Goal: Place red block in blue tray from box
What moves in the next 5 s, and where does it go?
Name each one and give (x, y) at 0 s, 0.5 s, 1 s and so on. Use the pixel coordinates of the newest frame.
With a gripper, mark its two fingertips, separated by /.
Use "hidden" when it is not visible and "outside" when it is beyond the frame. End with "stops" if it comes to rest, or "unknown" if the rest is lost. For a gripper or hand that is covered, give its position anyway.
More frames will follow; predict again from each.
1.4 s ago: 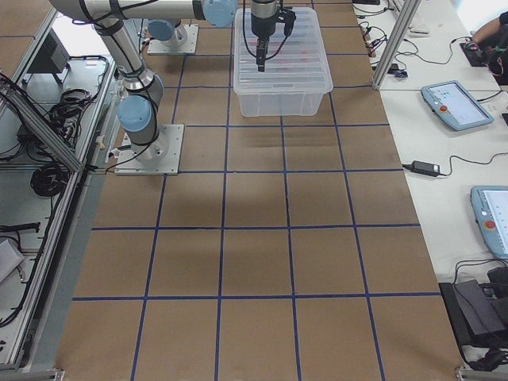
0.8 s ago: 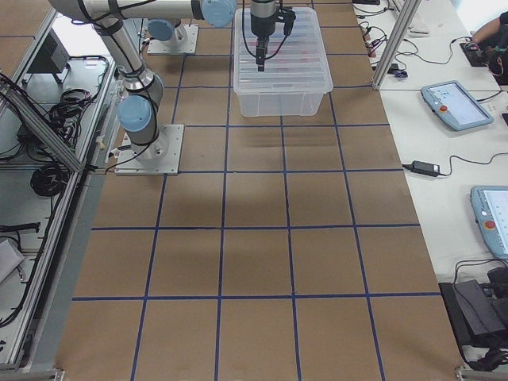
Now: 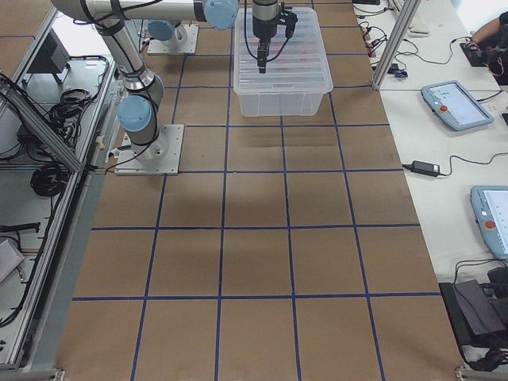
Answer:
clear plastic box lid: (279, 47) (279, 47) (279, 47) (279, 47) (279, 49) (280, 52) (280, 56) (281, 61) (281, 66) (281, 73) (281, 77)
robot's left gripper: outside outside outside outside outside outside outside outside outside outside (268, 1)/(271, 10)
robot's right gripper: (266, 56)/(263, 73) (261, 71)/(258, 87) (272, 80)/(269, 96) (278, 86)/(275, 102) (280, 89)/(277, 105) (280, 96)/(277, 110) (282, 103)/(279, 118) (282, 106)/(280, 120) (282, 115)/(280, 130) (282, 123)/(281, 138) (280, 130)/(280, 146)

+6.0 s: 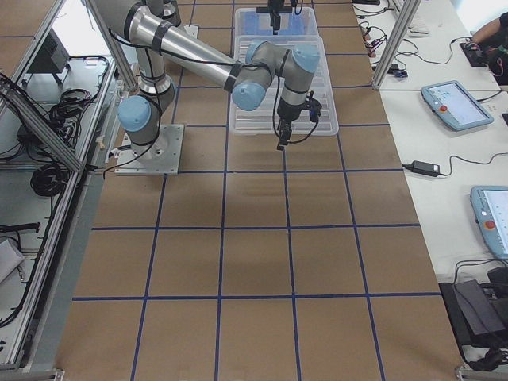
robot's left gripper: (271, 23)/(274, 32) (269, 32)/(272, 41) (272, 38)/(276, 48) (275, 41)/(278, 50) (278, 44)/(279, 47) (278, 34)/(280, 37) (276, 8)/(277, 11) outside outside (273, 7)/(273, 10) (272, 11)/(273, 14)
robot's right gripper: (280, 133)/(280, 149) (280, 128)/(280, 145) (282, 121)/(282, 138) (281, 119)/(281, 136) stops

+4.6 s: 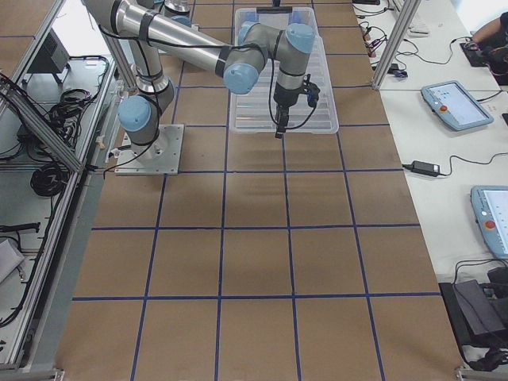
clear plastic box lid: (281, 81) (281, 81) (281, 81) (281, 81) (281, 81) (281, 80) (281, 79) (281, 71) (281, 62) (280, 54) (280, 50)
robot's left gripper: (273, 8)/(274, 11) (272, 11)/(272, 14) outside/(274, 7) outside outside outside outside outside outside outside outside
robot's right gripper: (278, 121)/(278, 138) (278, 122)/(278, 139) (279, 124)/(279, 140) (277, 130)/(277, 147) (275, 141)/(274, 159) (276, 141)/(275, 159) (277, 136)/(276, 154) (280, 124)/(278, 141) (281, 112)/(278, 128) (281, 104)/(277, 120) (280, 97)/(277, 113)

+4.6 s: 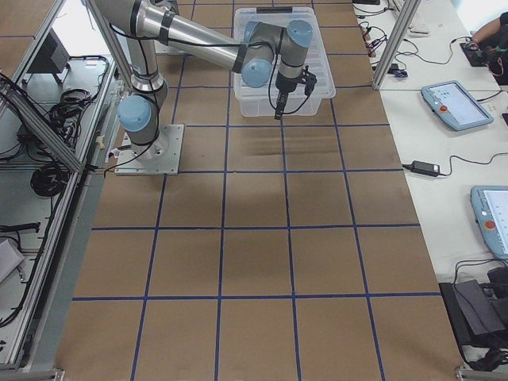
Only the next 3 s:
robot's right gripper: (281, 103)/(277, 118) (280, 97)/(277, 112) (280, 94)/(276, 110) (279, 82)/(275, 98) (270, 69)/(266, 86) (265, 61)/(260, 77) (262, 56)/(257, 72)

